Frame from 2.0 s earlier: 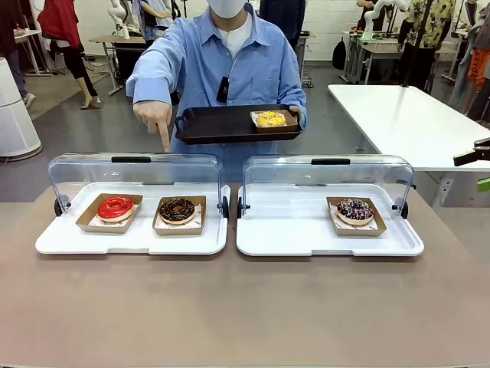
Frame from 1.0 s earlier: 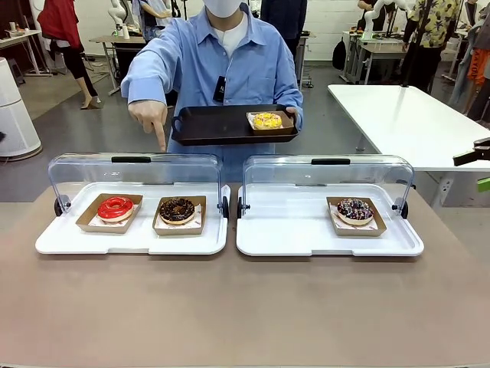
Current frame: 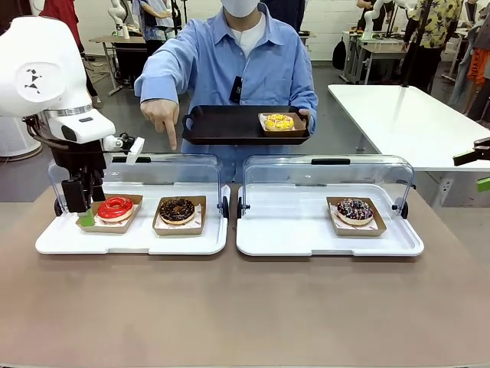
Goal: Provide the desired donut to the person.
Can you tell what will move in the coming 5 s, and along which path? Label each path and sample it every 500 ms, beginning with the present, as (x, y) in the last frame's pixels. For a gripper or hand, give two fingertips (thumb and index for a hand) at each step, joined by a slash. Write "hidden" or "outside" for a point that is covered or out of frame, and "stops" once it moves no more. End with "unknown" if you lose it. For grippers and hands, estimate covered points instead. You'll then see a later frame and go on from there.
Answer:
robot's left gripper: (89, 225)/(100, 202) (92, 223)/(104, 202) (92, 224)/(104, 202) (123, 237)/(138, 210) (146, 238)/(158, 211) (148, 236)/(158, 210) (150, 236)/(158, 211) (153, 239)/(160, 215) (155, 241)/(163, 218) (161, 235)/(162, 231) (161, 238)/(164, 230)

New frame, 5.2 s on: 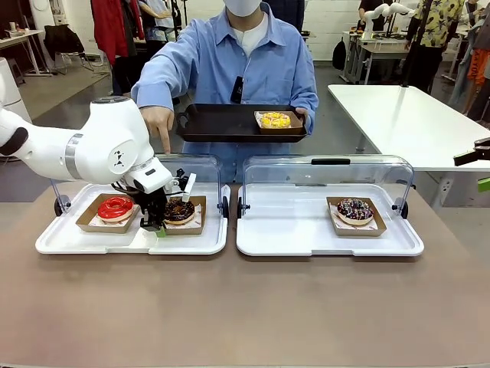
chocolate donut in paper box: (179, 215) (180, 217) (181, 216) (185, 197) (191, 175) (193, 163) (193, 161) (193, 161) (194, 162) (197, 143) (192, 103)
black serving tray: (241, 123) (243, 124) (244, 125) (243, 125) (242, 127) (237, 138) stops
yellow donut in paper box: (277, 122) (280, 124) (281, 125) (281, 125) (282, 127) (283, 138) (283, 140) (282, 140) (281, 140) (279, 141) (283, 139)
hand on the left: (170, 129)/(168, 154) (175, 120)/(173, 139) (183, 115)/(179, 131) (190, 114)/(183, 127) (185, 116)/(180, 130) (175, 124)/(168, 139) (172, 125)/(165, 141) (171, 125)/(164, 141) (170, 126)/(163, 141) (164, 126)/(159, 142) (162, 123)/(161, 143)
hand on the right: (296, 110)/(302, 123) (298, 112)/(304, 125) (299, 114)/(305, 127) (300, 113)/(306, 126) (302, 114)/(309, 128) (306, 121)/(314, 136) (306, 122)/(314, 138) (305, 121)/(313, 138) (305, 121)/(312, 137) (304, 124)/(311, 140) (305, 123)/(315, 140)
robot's left gripper: (162, 236)/(164, 233) (163, 234)/(163, 233) (161, 231)/(161, 231) (160, 212)/(161, 211) (166, 181)/(166, 180) (166, 173)/(166, 172) (168, 173)/(168, 173) (168, 173)/(168, 173) (168, 173)/(168, 173) (171, 154)/(171, 153) (172, 113)/(172, 113)

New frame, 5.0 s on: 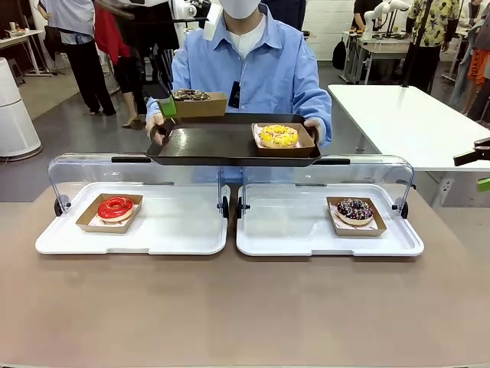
chocolate donut in paper box: (192, 103) (183, 107) (180, 122) (181, 129) (182, 132) (180, 136) (178, 138) (176, 138) (175, 138) (180, 126) (215, 120)
black serving tray: (234, 140) (232, 139) (234, 140) (232, 140) (230, 140) (229, 140) (228, 139) (226, 139) (225, 138) (227, 127) (254, 121)
yellow donut in paper box: (283, 139) (280, 138) (281, 140) (280, 140) (278, 140) (277, 140) (275, 138) (273, 137) (272, 137) (272, 124) (292, 116)
hand on the left: (162, 123)/(161, 143) (162, 121)/(159, 141) (162, 124)/(159, 143) (160, 125)/(158, 144) (158, 126)/(156, 144) (156, 126)/(155, 144) (155, 125)/(152, 143) (152, 125)/(149, 143) (152, 123)/(148, 141) (159, 112)/(152, 129) (187, 110)/(189, 129)
hand on the right: (305, 123)/(315, 140) (302, 124)/(313, 139) (302, 126)/(313, 140) (301, 125)/(311, 140) (299, 124)/(310, 139) (298, 123)/(309, 138) (296, 122)/(307, 137) (293, 120)/(304, 135) (291, 118)/(303, 134) (290, 111)/(302, 124) (302, 106)/(315, 116)
robot's left gripper: (172, 113)/(172, 113) (163, 113)/(163, 113) (160, 128)/(160, 128) (160, 136)/(160, 135) (162, 140)/(163, 138) (159, 141)/(164, 133) (157, 142)/(164, 128) (156, 141)/(165, 125) (149, 136)/(160, 119) (86, 139)/(104, 118) (52, 162)/(77, 139)

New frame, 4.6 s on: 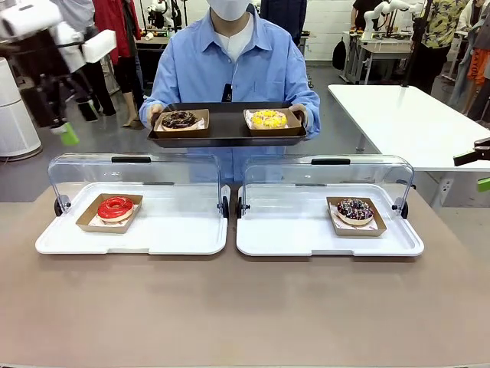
chocolate donut in paper box: (181, 123) (223, 119) (291, 117) (339, 111) (378, 114) (412, 124) (427, 133) (430, 136) (433, 139) stops
black serving tray: (227, 124) (260, 120) (307, 111) (336, 104) (366, 107) (396, 117) (409, 125) (413, 128) (416, 131) stops
yellow donut in paper box: (272, 121) (297, 115) (331, 103) (345, 93) (364, 96) (388, 106) (401, 114) (403, 117) (406, 120) stops
hand on the left: (161, 110)/(153, 127) (194, 110)/(198, 130) (266, 114)/(270, 126) (322, 116)/(320, 123) (369, 122)/(362, 128) (408, 132)/(401, 140) (425, 142)/(420, 151) (428, 145)/(423, 154) (432, 148)/(427, 157) stops
hand on the right: (289, 109)/(302, 122) (305, 105)/(318, 114) (314, 93)/(324, 99) (322, 84)/(325, 90) (344, 85)/(342, 93) (367, 95)/(364, 102) (379, 104)/(374, 111) (383, 107)/(378, 113) (387, 110)/(381, 116) stops
robot's left gripper: (71, 145)/(92, 123) (53, 162)/(78, 140) (53, 163)/(78, 140) (54, 140)/(73, 111) (5, 140)/(29, 116) outside/(7, 136) outside/(13, 148) stops

